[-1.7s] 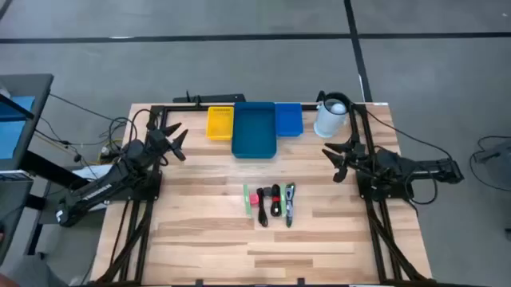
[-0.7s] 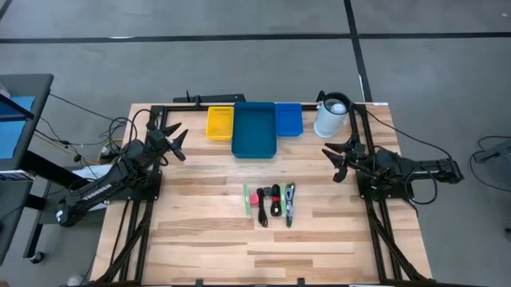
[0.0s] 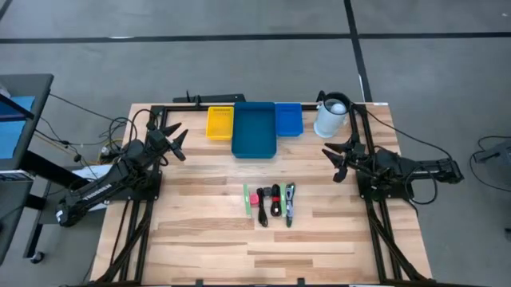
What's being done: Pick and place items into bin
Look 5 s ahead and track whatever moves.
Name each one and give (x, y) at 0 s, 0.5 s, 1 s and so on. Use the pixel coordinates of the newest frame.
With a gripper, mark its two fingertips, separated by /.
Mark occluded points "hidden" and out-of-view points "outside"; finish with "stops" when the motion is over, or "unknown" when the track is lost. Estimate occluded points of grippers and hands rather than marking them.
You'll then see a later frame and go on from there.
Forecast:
robot's right gripper: (322, 149)/(324, 144) (322, 149)/(324, 144) (322, 149)/(324, 144) (322, 149)/(324, 144) (322, 149)/(324, 144) (329, 142)/(329, 138) (359, 126)/(357, 122) (335, 131)/(336, 126) (307, 139)/(309, 134) (293, 143)/(297, 135) (291, 155)/(299, 148)

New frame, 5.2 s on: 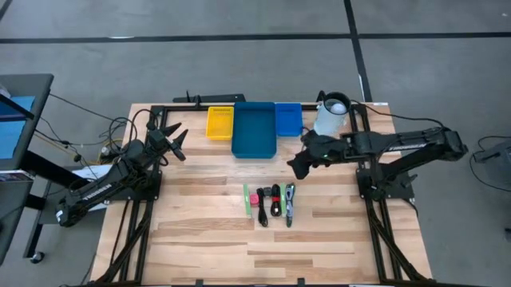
robot's right gripper: (287, 164)/(295, 157) (285, 177)/(293, 172) (289, 184)/(299, 180) (284, 183)/(295, 178) (279, 185)/(290, 179) (277, 187)/(289, 181) (278, 191)/(289, 184) (278, 192)/(289, 185) stops

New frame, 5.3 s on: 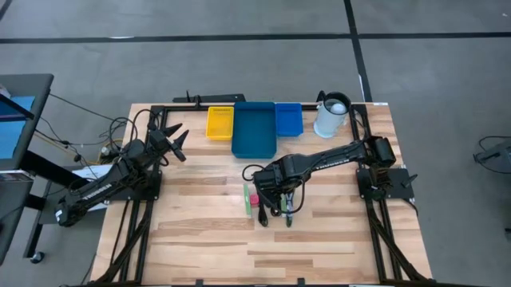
green and white flat box: (283, 199) (283, 199) (283, 199) (283, 199) (283, 199) (283, 199) (283, 199) (285, 198) (288, 196) (291, 194) (291, 156)
green and white flat box: (248, 201) (248, 201) (248, 201) (248, 201) (248, 201) (248, 201) (248, 201) (242, 204) (235, 207) (228, 210) (228, 210)
green utility knife: (290, 205) (290, 205) (290, 205) (290, 205) (290, 205) (290, 205) (290, 205) (293, 204) (297, 202) stops
robot's right gripper: (277, 195)/(288, 188) (277, 196)/(288, 188) (278, 196)/(288, 189) (278, 196)/(288, 189) (278, 196)/(288, 189) (279, 196)/(287, 189) (279, 195)/(286, 190) (281, 204)/(287, 199) (283, 199)/(285, 197) (281, 189)/(283, 187) (282, 150)/(284, 149)

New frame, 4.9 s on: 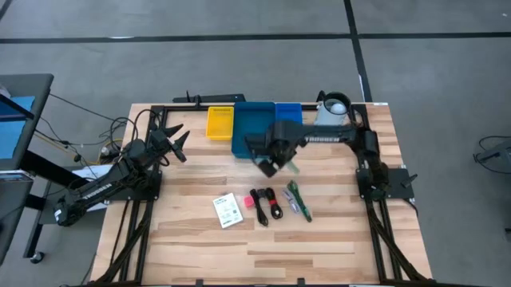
green and white flat box: (290, 164) (294, 127) (296, 105) (295, 109) (294, 109) (294, 111) (296, 116) (296, 116) (292, 115) (290, 117) (289, 121)
robot's right gripper: (284, 159)/(286, 157) (289, 119)/(291, 117) (290, 99)/(292, 98) (289, 104)/(291, 103) (288, 103)/(290, 102) (288, 104)/(290, 103) (291, 111)/(293, 110) stops

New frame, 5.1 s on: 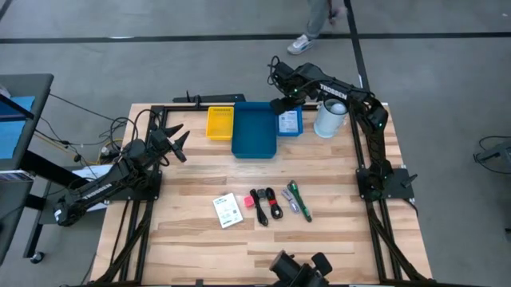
robot's left gripper: (184, 125)/(189, 131) (184, 125)/(189, 131) (184, 125)/(189, 131) (184, 125)/(189, 131) (184, 125)/(189, 131) (183, 124)/(189, 130) (186, 127)/(190, 131) (194, 138)/(196, 142) (194, 140)/(197, 145) (195, 144)/(200, 148) (200, 148)/(204, 153)
robot's right gripper: (287, 110)/(291, 108) (282, 108)/(285, 105) (285, 100)/(288, 97) (283, 148)/(286, 144) (287, 177)/(288, 173) (296, 191)/(296, 187) (299, 189)/(300, 185) (298, 186)/(299, 182) (298, 182)/(299, 178) stops

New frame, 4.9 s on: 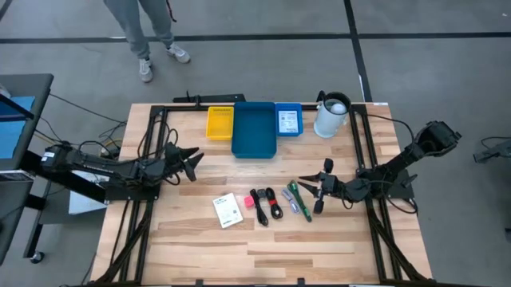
robot's left gripper: (200, 148)/(204, 153) (197, 146)/(202, 151) (207, 163)/(209, 169) (210, 179)/(210, 187) (214, 186)/(214, 195) (217, 191)/(216, 199) (219, 189)/(218, 198) (222, 196)/(219, 205) (217, 195)/(213, 203) (223, 204)/(220, 212) (228, 212)/(227, 222)

